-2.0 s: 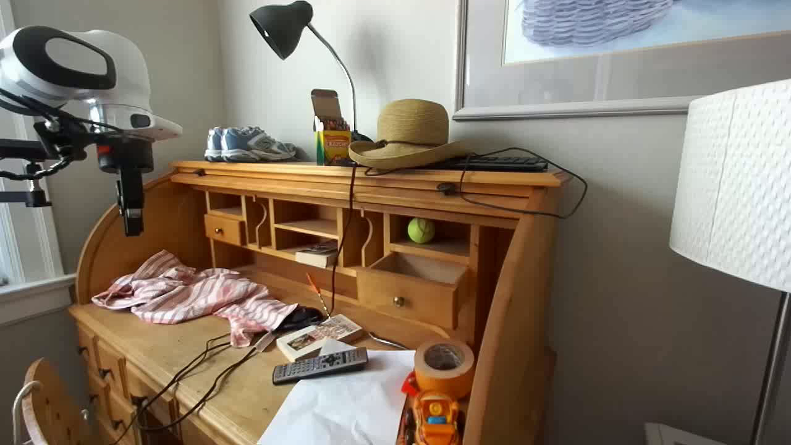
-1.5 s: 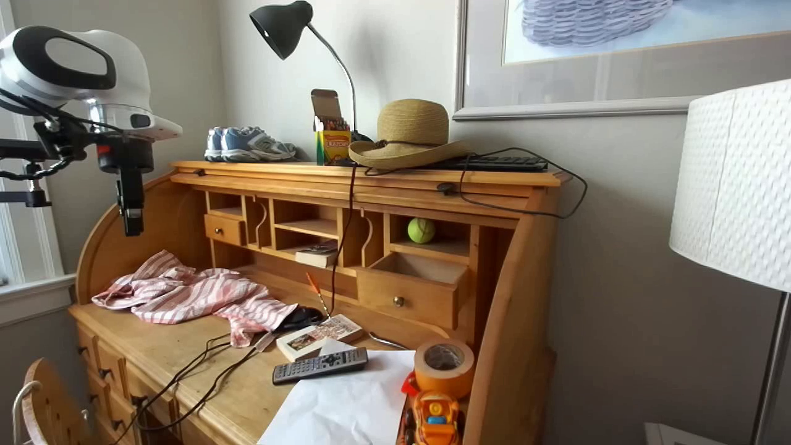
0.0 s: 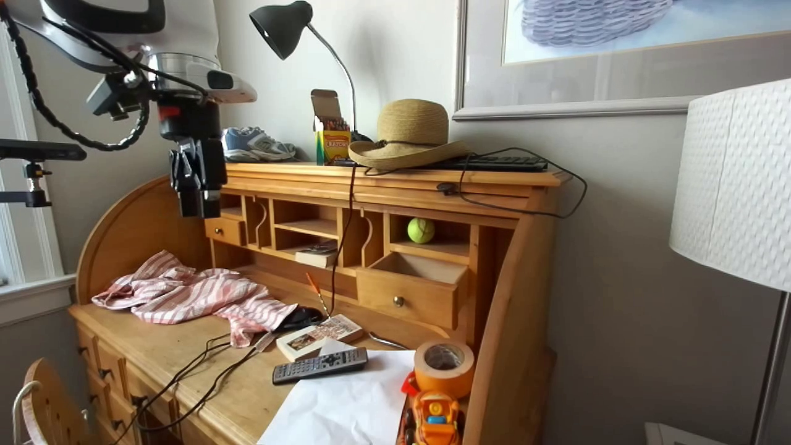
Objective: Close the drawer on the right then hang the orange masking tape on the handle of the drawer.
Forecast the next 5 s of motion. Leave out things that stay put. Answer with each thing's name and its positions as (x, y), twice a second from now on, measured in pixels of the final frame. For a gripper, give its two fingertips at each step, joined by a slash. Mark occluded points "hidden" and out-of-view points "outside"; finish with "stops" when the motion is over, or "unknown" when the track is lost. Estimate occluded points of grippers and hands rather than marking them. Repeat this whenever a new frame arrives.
gripper: (213, 217)/(191, 217) (223, 221)/(198, 220) (266, 248)/(229, 239) (305, 259)/(268, 249) (305, 258)/(269, 248) (311, 262)/(273, 250) (364, 303)/(321, 283) (393, 303)/(350, 286) (396, 318)/(351, 302) (404, 339)/(356, 326) (400, 329)/(357, 316)

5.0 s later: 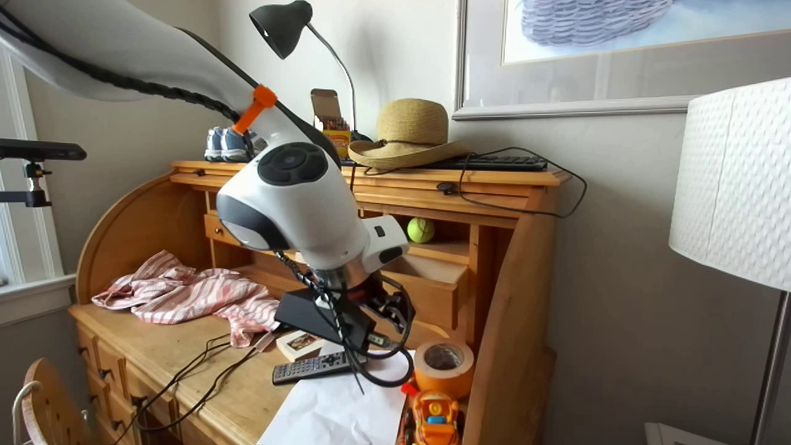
gripper: (400, 329)/(357, 316) (403, 315)/(362, 303) (399, 307)/(361, 292) (405, 293)/(370, 278) (422, 313)/(385, 300) (421, 321)/(384, 308) (425, 305)/(388, 295) (429, 309)/(392, 296) (419, 318)/(381, 304) (417, 291)/(380, 280) (426, 275)/(391, 268)

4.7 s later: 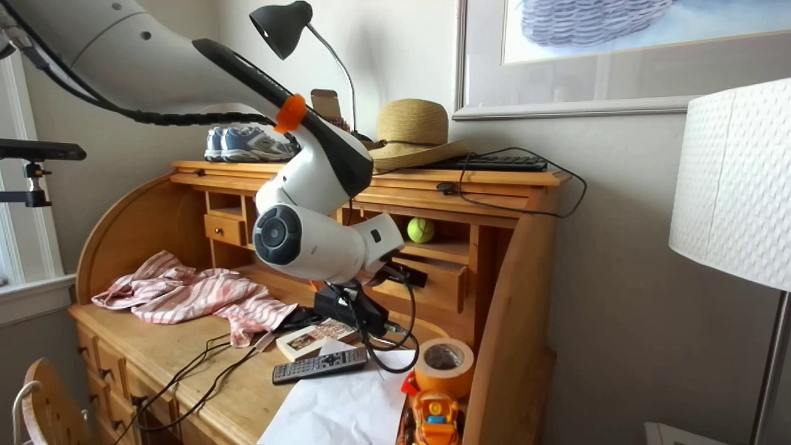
orange masking tape roll: (444, 367) (444, 367) (444, 367) (444, 367) (444, 367) (444, 367) (446, 367) (453, 361) (460, 352) (457, 337) (442, 337)
gripper: (419, 281)/(383, 271) (436, 273)/(401, 267) (448, 287)/(412, 280) (446, 346)/(403, 336) (432, 355)/(389, 347) (446, 352)/(407, 347) (447, 360)/(421, 356) (443, 360)/(432, 357) (458, 347)/(449, 344) (450, 324)/(440, 319) (432, 326)/(422, 319)

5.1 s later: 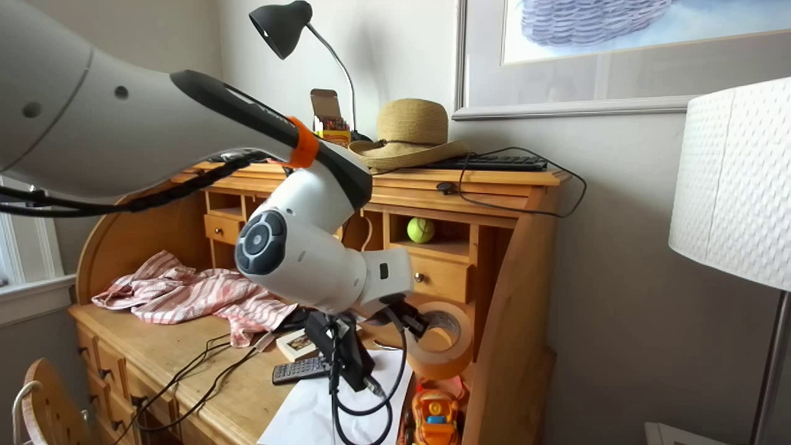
orange masking tape roll: (438, 340) (423, 324) (438, 298) (411, 292) (392, 288) (391, 289) (402, 278) (412, 278) (415, 286) stops
gripper: (427, 326)/(417, 319) (413, 306)/(402, 297) (428, 284)/(417, 278) (401, 281)/(391, 279) (379, 283)/(369, 282) (378, 286)/(367, 285) (386, 270)/(376, 269) (399, 273)/(389, 273) (402, 283)/(392, 283) (400, 291)/(388, 291) (409, 290)/(379, 292)

